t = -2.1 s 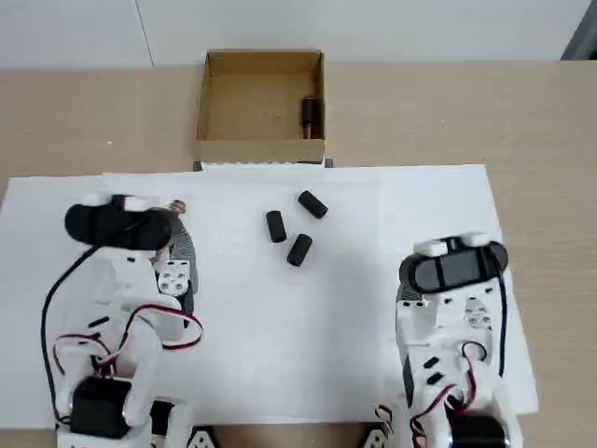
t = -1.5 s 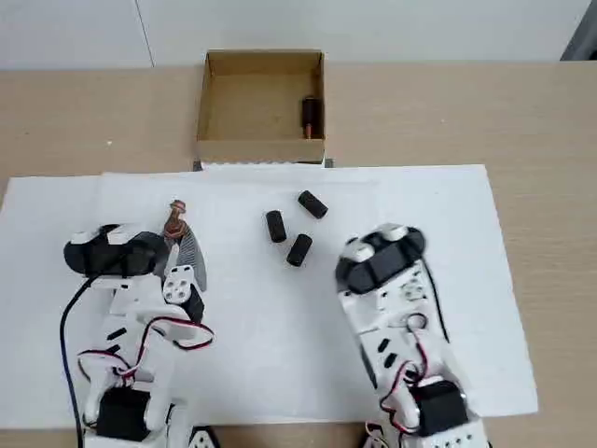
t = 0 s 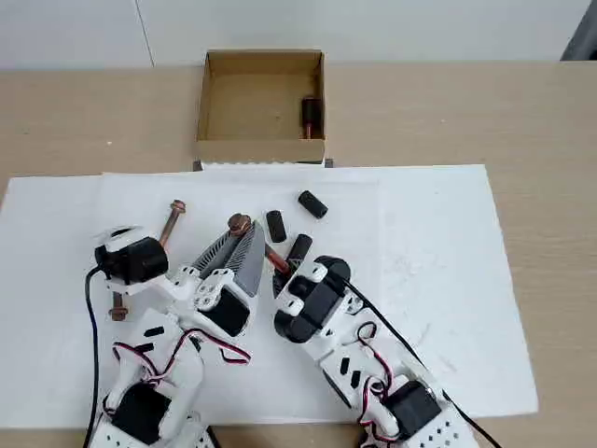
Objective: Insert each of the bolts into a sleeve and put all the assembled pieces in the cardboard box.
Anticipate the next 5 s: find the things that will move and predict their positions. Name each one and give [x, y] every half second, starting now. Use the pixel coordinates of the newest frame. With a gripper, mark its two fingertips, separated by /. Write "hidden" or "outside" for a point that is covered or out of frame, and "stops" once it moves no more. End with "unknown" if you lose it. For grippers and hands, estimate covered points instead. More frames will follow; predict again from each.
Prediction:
copper flange bolt: [260, 245] [265, 249] [278, 271] [282, 274] [284, 280] hidden hidden hidden hidden hidden hidden
black cylindrical sleeve: [285, 277] [285, 277] hidden hidden [285, 279] hidden hidden hidden [344, 185] [317, 130] [298, 91]
left gripper: [240, 229]/[257, 221] [248, 229]/[266, 226] [267, 259]/[285, 262] [271, 263]/[287, 268] [268, 256]/[294, 271] [236, 242]/[259, 254] [181, 220]/[194, 221] [167, 241]/[185, 240] stops
right gripper: [276, 282]/[293, 268] [276, 282]/[293, 268] [276, 282]/[293, 268] [276, 282]/[293, 268] [276, 283]/[293, 269] [297, 279]/[314, 267] [336, 272]/[354, 263] [346, 263]/[364, 254] [333, 190]/[353, 182] [306, 134]/[324, 125] [287, 107]/[303, 97]

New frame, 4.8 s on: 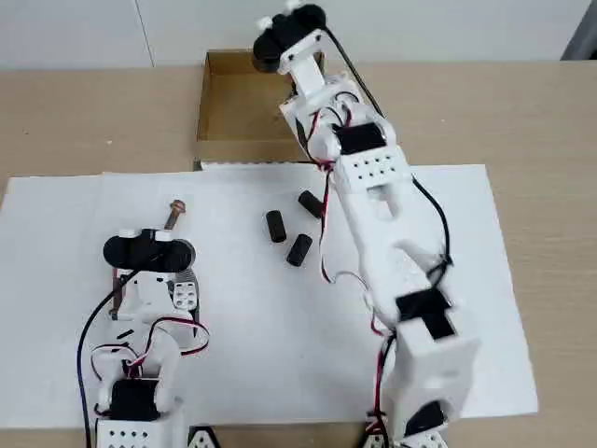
black cylindrical sleeve: [298, 91] hidden hidden hidden hidden [295, 119] stops
right gripper: [288, 97]/[305, 88] [286, 122]/[302, 110] [284, 122]/[305, 107] [294, 144]/[315, 129] [301, 182]/[323, 168] [302, 205]/[323, 191] [303, 210]/[321, 197] [305, 211]/[320, 199] [320, 195]/[335, 185] [362, 176]/[381, 169] [408, 210]/[429, 208]

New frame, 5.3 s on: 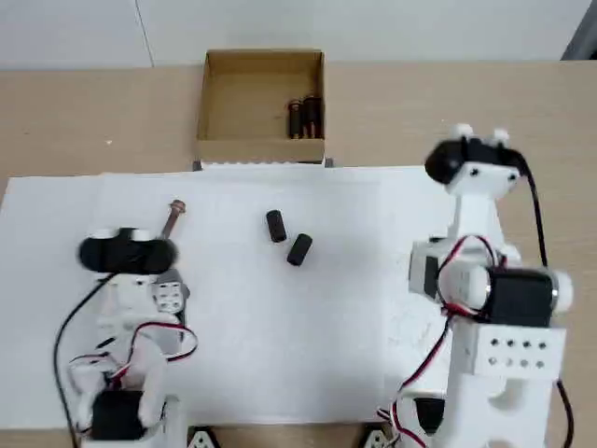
copper flange bolt: [168, 229] [168, 229] [168, 229] [168, 229] [168, 229] [168, 229] [167, 228] [165, 222] [163, 198] hidden [166, 213]
black cylindrical sleeve: [437, 248] [437, 264] [443, 260] [437, 259] [435, 260] [435, 260] [435, 259] [436, 260] [442, 262] [454, 269] [446, 283]
left gripper: [147, 251]/[167, 250] [105, 230]/[125, 228] [126, 215]/[147, 216] [136, 209]/[156, 214] [149, 208]/[170, 213] [155, 217]/[176, 223] [157, 225]/[176, 232] [159, 218]/[172, 223] [158, 190]/[171, 195] [159, 188]/[173, 192] [161, 203]/[175, 205]
right gripper: [427, 250]/[448, 252] [427, 264]/[448, 267] [433, 260]/[453, 264] [427, 259]/[448, 262] [425, 260]/[445, 264] [424, 260]/[445, 264] [424, 259]/[445, 263] [425, 260]/[446, 264] [432, 263]/[453, 266] [441, 270]/[464, 273] [433, 278]/[456, 278]

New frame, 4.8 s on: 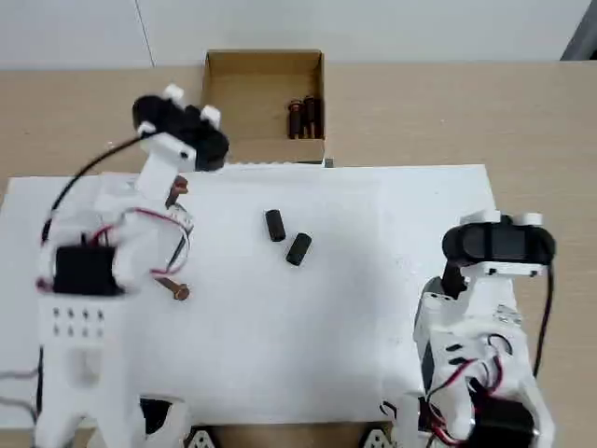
copper flange bolt: [169, 205] [162, 224] [188, 229] [214, 235] [237, 241] [251, 247] [254, 249] [260, 258] [269, 269] [279, 281] [299, 271]
black cylindrical sleeve: [452, 280] [437, 287] hidden hidden [281, 287] [280, 287] [281, 281] hidden hidden hidden [302, 269]
left gripper: [161, 200]/[175, 204] [160, 207]/[173, 206] [181, 217]/[196, 213] [202, 227]/[219, 220] [223, 235]/[241, 227] [237, 239]/[254, 232] [240, 240]/[257, 233] [247, 250]/[266, 246] [256, 262]/[278, 262] [250, 257]/[288, 264] [188, 245]/[209, 246]
right gripper: [439, 278]/[463, 279] [424, 278]/[446, 277] [368, 282]/[387, 276] [312, 286]/[328, 274] [278, 293]/[294, 279] [273, 295]/[289, 281] [275, 290]/[291, 276] [275, 289]/[291, 275] [274, 289]/[290, 275] [274, 289]/[290, 275] [289, 278]/[306, 266]

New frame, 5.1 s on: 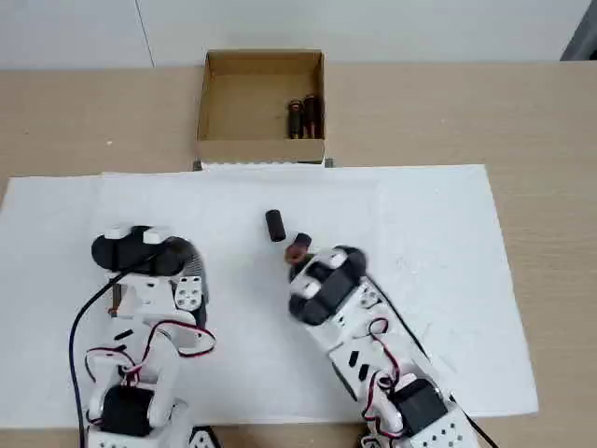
copper flange bolt: [303, 268] [341, 267] hidden [295, 119] [282, 97] hidden hidden hidden [279, 122] stops
black cylindrical sleeve: [302, 269] [340, 267] [331, 223] [302, 135] [283, 93] hidden hidden hidden [279, 129] stops
left gripper: [173, 243]/[188, 242] [160, 247]/[177, 246] stops
right gripper: [293, 275]/[310, 263] [328, 273]/[348, 262] [317, 224]/[338, 215] [291, 139]/[311, 132] [273, 100]/[292, 93] [269, 102]/[290, 94] [267, 111]/[290, 103] [275, 129]/[300, 121] [285, 149]/[312, 142] [283, 189]/[309, 184] [282, 229]/[307, 226]

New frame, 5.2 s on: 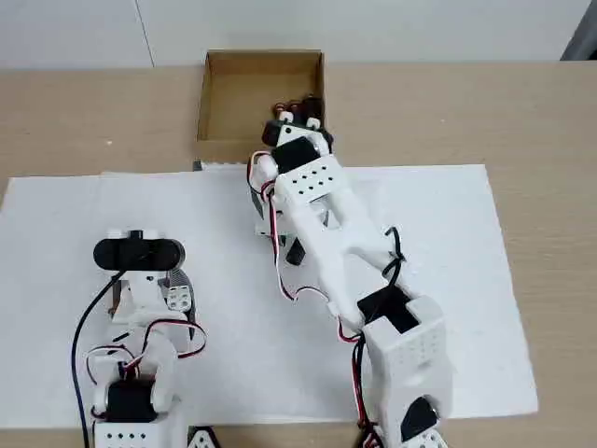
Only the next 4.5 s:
left gripper: [160, 247]/[177, 246] [160, 247]/[177, 246] [160, 247]/[177, 246] [158, 247]/[175, 245] [153, 245]/[171, 243] [137, 249]/[157, 246] [119, 254]/[140, 251] [104, 261]/[127, 257] [103, 273]/[126, 271] [101, 285]/[124, 284]
right gripper: [281, 245]/[306, 243] [282, 249]/[306, 246] [284, 253]/[306, 250] [292, 239]/[311, 239] [304, 208]/[322, 210] [336, 214]/[354, 218] [373, 229]/[391, 236] [403, 241]/[421, 251] [403, 245]/[420, 254] [402, 248]/[420, 257]

